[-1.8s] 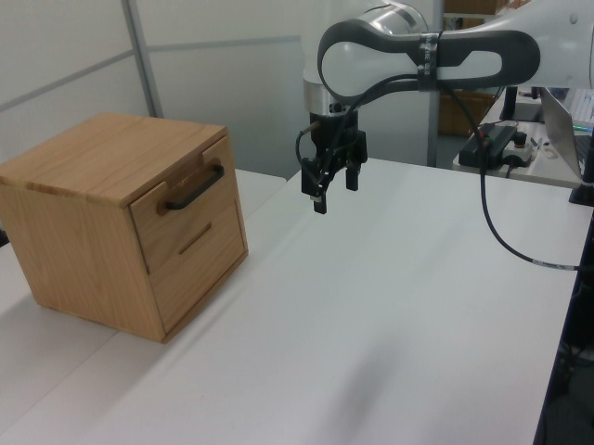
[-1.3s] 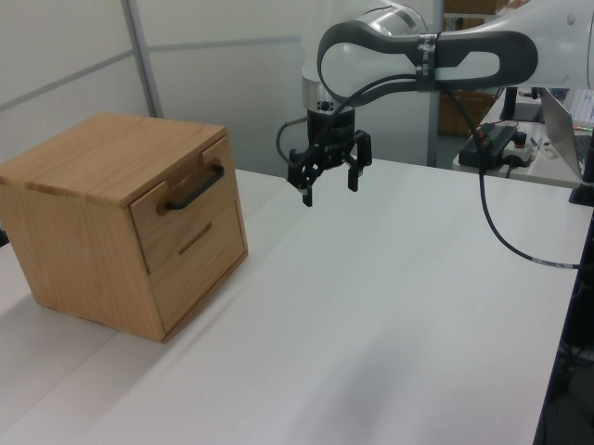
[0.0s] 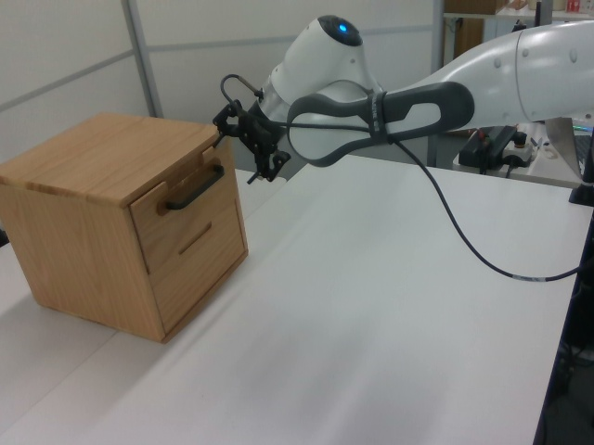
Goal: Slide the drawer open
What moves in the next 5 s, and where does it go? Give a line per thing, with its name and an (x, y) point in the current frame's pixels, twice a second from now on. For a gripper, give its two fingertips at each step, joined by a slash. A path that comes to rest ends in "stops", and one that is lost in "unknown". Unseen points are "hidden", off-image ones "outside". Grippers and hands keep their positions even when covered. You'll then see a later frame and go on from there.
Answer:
wooden drawer with black handle: (135, 189) (135, 189) (135, 189) (135, 189) (135, 189) (136, 189) (147, 192) (165, 196) (176, 198) (185, 200) (195, 202)
gripper: (251, 180)/(220, 147) (235, 181)/(207, 145) (224, 205)/(196, 170) (218, 213)/(196, 187) (204, 195)/(199, 187) (204, 194)/(199, 188) (217, 197)/(212, 191) (238, 201)/(232, 195) (248, 204)/(242, 198) (256, 213)/(250, 207) (262, 221)/(256, 216)

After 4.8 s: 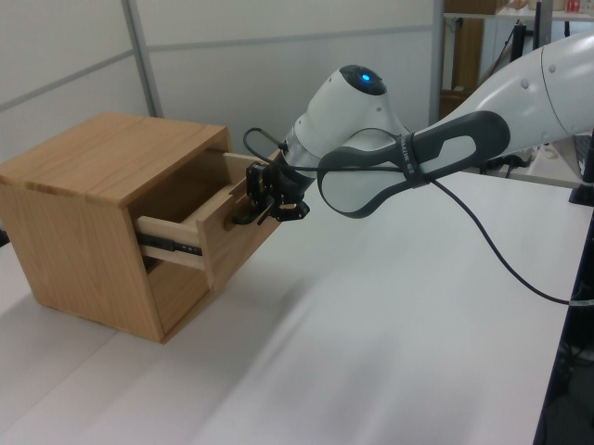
wooden drawer with black handle: (191, 201) (200, 203) (212, 206) (227, 209) (233, 210) stops
gripper: (261, 221)/(254, 215) (272, 219)/(265, 214) (291, 218)/(284, 213) (313, 218)/(306, 214) (321, 210)/(316, 207) (328, 201)/(307, 190) (357, 196)/(310, 183) (378, 182)/(328, 189) (386, 181)/(353, 205) (385, 180)/(358, 206) (382, 186)/(357, 213)

